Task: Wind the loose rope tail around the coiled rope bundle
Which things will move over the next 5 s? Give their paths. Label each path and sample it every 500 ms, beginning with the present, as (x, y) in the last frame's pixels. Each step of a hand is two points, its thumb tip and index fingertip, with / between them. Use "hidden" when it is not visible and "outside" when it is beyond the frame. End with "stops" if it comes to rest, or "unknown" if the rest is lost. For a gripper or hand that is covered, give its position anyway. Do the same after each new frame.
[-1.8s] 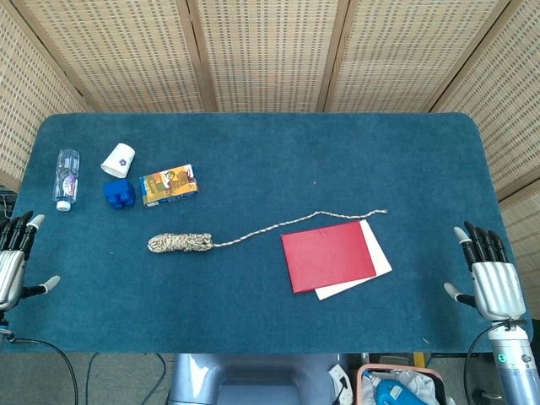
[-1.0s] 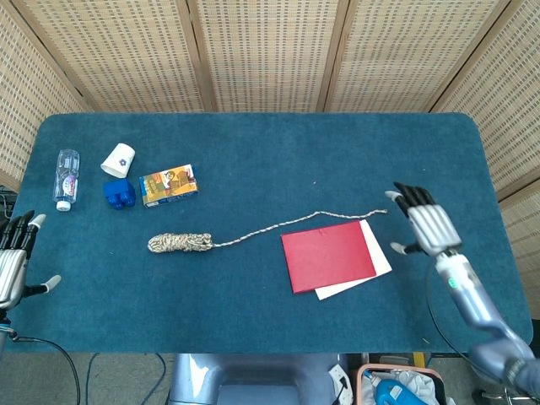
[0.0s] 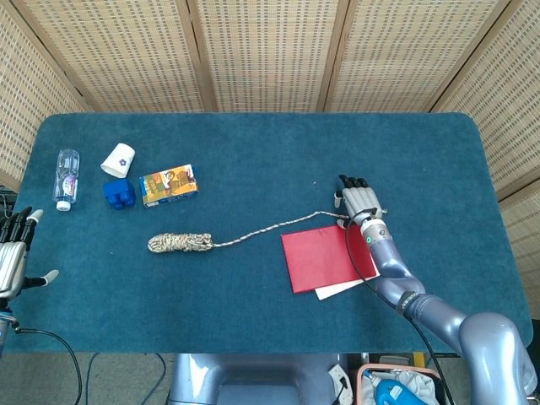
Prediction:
left robot hand: (57, 272)/(41, 211) (55, 270)/(38, 210) (54, 270)/(36, 210) (53, 270)/(36, 210) (53, 270)/(35, 209) (53, 270)/(35, 210) (60, 271)/(46, 210) (86, 264)/(86, 205) (139, 259)/(145, 213) (165, 256)/(173, 222) (172, 249)/(178, 227)
right robot hand: (338, 221)/(337, 207) (341, 218)/(340, 208) (346, 216)/(345, 208) (346, 215)/(345, 209) (346, 216)/(344, 211) (344, 215)/(343, 210) (344, 213)/(343, 208) (343, 224)/(342, 219) (350, 234)/(348, 229) (354, 239)/(352, 234) (354, 241)/(353, 236)

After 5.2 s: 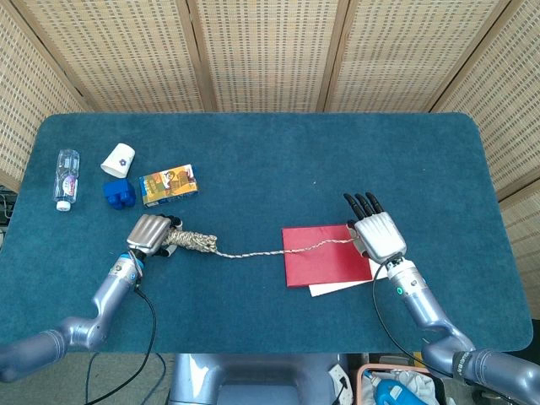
coiled beige rope with tail: (208, 243) (215, 230) (228, 218) (243, 221) (247, 226) (241, 236) (247, 236) (265, 213) (274, 190) (275, 181) (275, 185)
left robot hand: (175, 245)/(180, 229) (182, 232)/(186, 216) (197, 220)/(199, 204) (211, 223)/(215, 208) (215, 234)/(219, 218) (213, 248)/(220, 232) (221, 248)/(229, 231) (241, 225)/(247, 207) (252, 201)/(256, 182) (257, 190)/(258, 172) (259, 192)/(261, 175)
right robot hand: (354, 241)/(353, 236) (351, 244)/(350, 239) (344, 239)/(342, 234) (333, 194)/(332, 187) (328, 144)/(328, 137) (339, 99)/(340, 92) (348, 102)/(350, 95) (362, 139)/(364, 133) (360, 175)/(360, 170) (343, 206)/(343, 200) (317, 235)/(316, 229)

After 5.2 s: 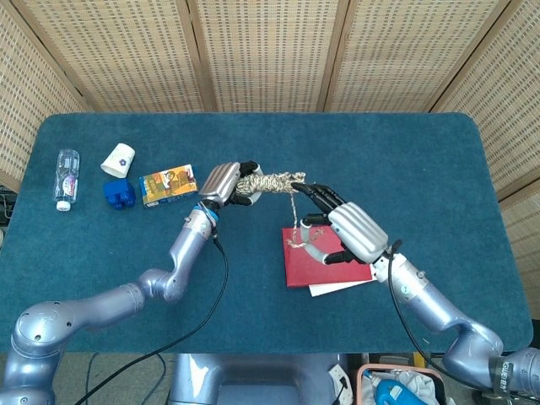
coiled beige rope with tail: (275, 186) (274, 204) (280, 214) (279, 222) (276, 226) (276, 221) (274, 197) (273, 178) (271, 167) (270, 161) (272, 161)
left robot hand: (260, 192)/(262, 175) (265, 208)/(268, 190) (267, 219)/(270, 202) (266, 229)/(273, 212) (262, 233)/(269, 217) (262, 229)/(269, 212) (259, 207)/(263, 190) (259, 188)/(261, 171) (257, 178)/(256, 161) (256, 172)/(254, 156) (258, 171)/(256, 154)
right robot hand: (306, 246)/(305, 240) (275, 225)/(274, 219) (261, 190)/(262, 183) (283, 152)/(284, 146) (305, 147)/(306, 142) (316, 163)/(318, 158) (328, 182)/(330, 178) (327, 203)/(328, 198) (321, 210)/(322, 205) (319, 220)/(320, 215) (323, 234)/(322, 208)

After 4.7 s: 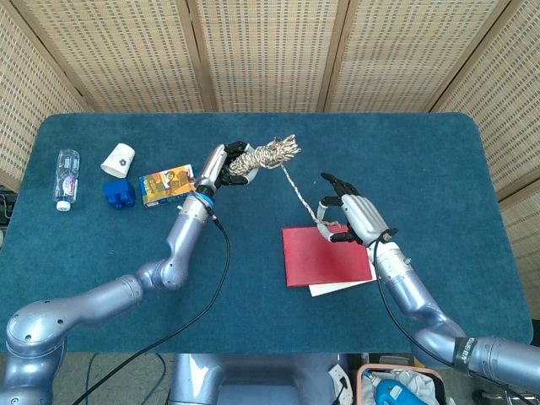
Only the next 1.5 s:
right robot hand: (319, 224)/(320, 219) (327, 240)/(324, 201) (389, 242)/(391, 182) (440, 263)/(445, 208)

